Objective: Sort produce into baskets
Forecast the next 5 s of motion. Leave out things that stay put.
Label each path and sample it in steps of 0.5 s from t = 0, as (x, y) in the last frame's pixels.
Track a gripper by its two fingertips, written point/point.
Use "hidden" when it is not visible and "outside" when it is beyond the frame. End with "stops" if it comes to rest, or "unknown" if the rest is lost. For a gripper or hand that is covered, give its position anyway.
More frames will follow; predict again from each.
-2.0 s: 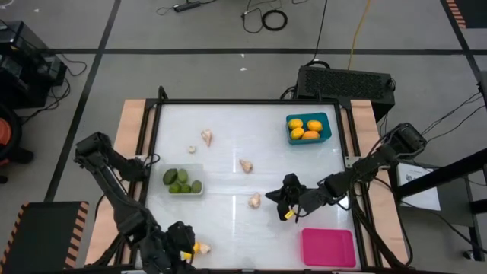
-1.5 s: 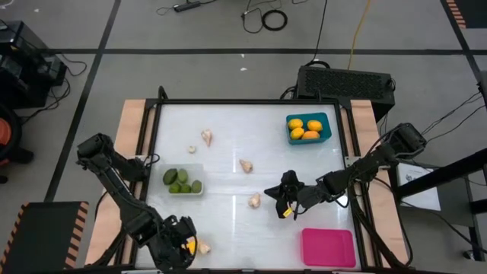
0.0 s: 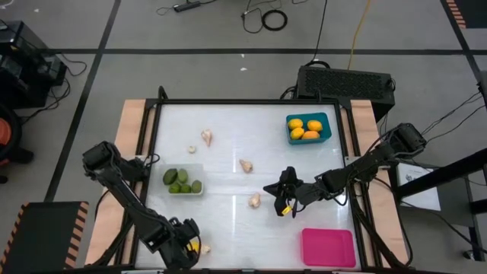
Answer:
yellow lemon: (193, 247) (193, 248) (195, 246) (225, 198) (267, 157) (297, 132) (304, 126) (303, 129) (303, 133) stops
robot's left gripper: (189, 238)/(198, 255) (190, 243)/(197, 261) (191, 243)/(194, 253) (211, 190)/(216, 201) (272, 151)/(274, 162) (306, 130)/(309, 139) (305, 118)/(309, 126) (304, 119)/(308, 129) (298, 114)/(303, 126) (262, 109)/(265, 125) (220, 112)/(225, 127)
robot's right gripper: (264, 188)/(264, 188) (264, 188)/(264, 188) (264, 188)/(264, 188) (264, 189)/(264, 189) (280, 187)/(280, 187) (295, 180)/(295, 180) (295, 179)/(295, 179) (295, 179)/(295, 179) (295, 179)/(295, 179) (288, 175)/(288, 175) (273, 161)/(273, 161)

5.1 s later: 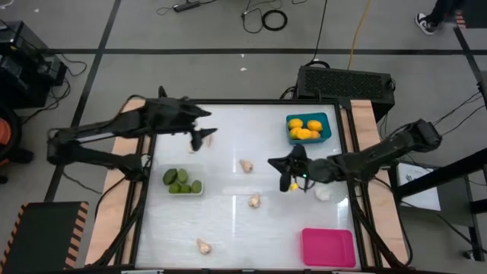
robot's left gripper: (212, 113)/(218, 128) (210, 124)/(211, 141) (213, 132)/(214, 148) (213, 136)/(214, 152) (211, 140)/(212, 156) (211, 141)/(212, 156) (211, 141)/(212, 156) (211, 141)/(212, 156) (209, 143)/(210, 158) (211, 143)/(212, 158) (216, 149)/(215, 164)
robot's right gripper: (268, 161)/(268, 161) (250, 159)/(251, 158) (236, 161)/(241, 153) (234, 158)/(243, 148) (236, 162)/(245, 153) (240, 167)/(250, 158) (244, 171)/(252, 163) (246, 169)/(250, 165) (267, 197)/(271, 190) (293, 231)/(299, 226) (313, 254)/(322, 252)

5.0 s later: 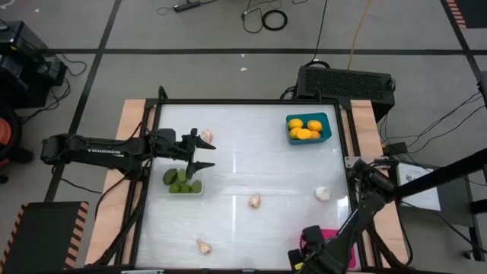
robot's left gripper: (216, 149)/(215, 164) (218, 151)/(217, 167) (216, 152)/(215, 168) (204, 136)/(208, 151) (205, 137)/(208, 152) stops
robot's right gripper: (313, 254)/(322, 252) (316, 252)/(326, 251) (315, 251)/(330, 248) (272, 209)/(286, 205) (249, 197)/(262, 194) (212, 220)/(220, 208) (202, 248)/(206, 234) (203, 254)/(203, 240) stops

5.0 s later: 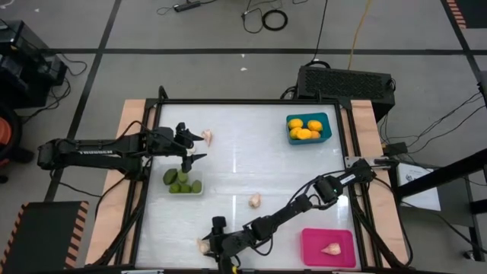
beige garlic bulb: (203, 247) (203, 244) (203, 242) (204, 236) (207, 234) (208, 233) hidden hidden hidden hidden hidden
robot's left gripper: (204, 139)/(207, 154) (204, 139)/(207, 154) (204, 140)/(207, 155) (204, 139)/(207, 154) (205, 139)/(208, 154) (206, 139)/(208, 154) (216, 144)/(216, 160) (226, 153)/(224, 169) (227, 154)/(225, 170) (228, 154)/(226, 168) (229, 164)/(225, 179)
robot's right gripper: (204, 253)/(203, 239) (204, 250)/(203, 242) (203, 246)/(203, 239) (203, 240)/(204, 233) (207, 237)/(209, 230) (208, 237)/(209, 230) (231, 232)/(233, 225) (271, 224)/(275, 218) (304, 233)/(310, 228) (319, 247)/(325, 242) (329, 253)/(338, 246)

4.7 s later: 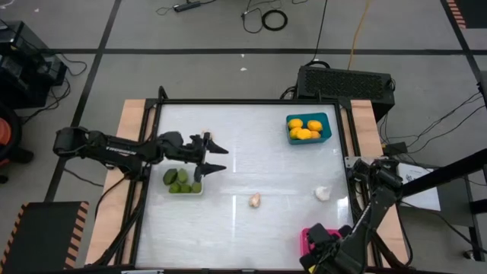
large white garlic bulb: (323, 193) (323, 193) (323, 193) hidden hidden hidden hidden hidden hidden hidden (316, 255)
robot's left gripper: (229, 153)/(226, 168) (228, 169)/(223, 185) (228, 169)/(224, 185) (227, 168)/(225, 184) (228, 168)/(225, 183) (227, 168)/(225, 184) (227, 169)/(224, 184) (227, 169)/(224, 184) (227, 169)/(224, 185) (224, 166)/(223, 181) (214, 148)/(220, 160)
robot's right gripper: (322, 248)/(329, 244) (325, 252)/(336, 242) (324, 209)/(338, 205) (319, 188)/(333, 187) (322, 187)/(330, 187) (327, 187)/(327, 187) (309, 211)/(309, 211) (321, 240)/(322, 240) (323, 239)/(328, 236) (303, 221)/(310, 216) (261, 191)/(266, 183)

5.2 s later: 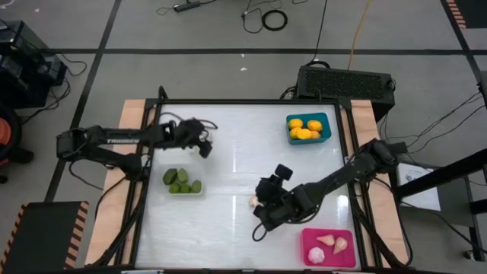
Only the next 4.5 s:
small pale garlic bulb: (192, 149) hidden hidden hidden hidden hidden (248, 219) (276, 239) (305, 248) (309, 242)
robot's left gripper: (203, 135)/(212, 144) (184, 138)/(195, 146) (185, 140)/(195, 148) (188, 143)/(192, 147) (190, 145)/(192, 147) (213, 144)/(213, 145) (237, 190)/(237, 190) (281, 246)/(281, 247) (315, 246)/(315, 247) (316, 243)/(315, 248)
robot's right gripper: (257, 185)/(262, 177) (243, 187)/(246, 179) (241, 187)/(245, 179) (241, 188)/(245, 181) (242, 190)/(245, 183) (244, 199)/(248, 191) (272, 222)/(275, 214) (295, 235)/(298, 227) (309, 230)/(311, 221) (310, 227)/(313, 219)

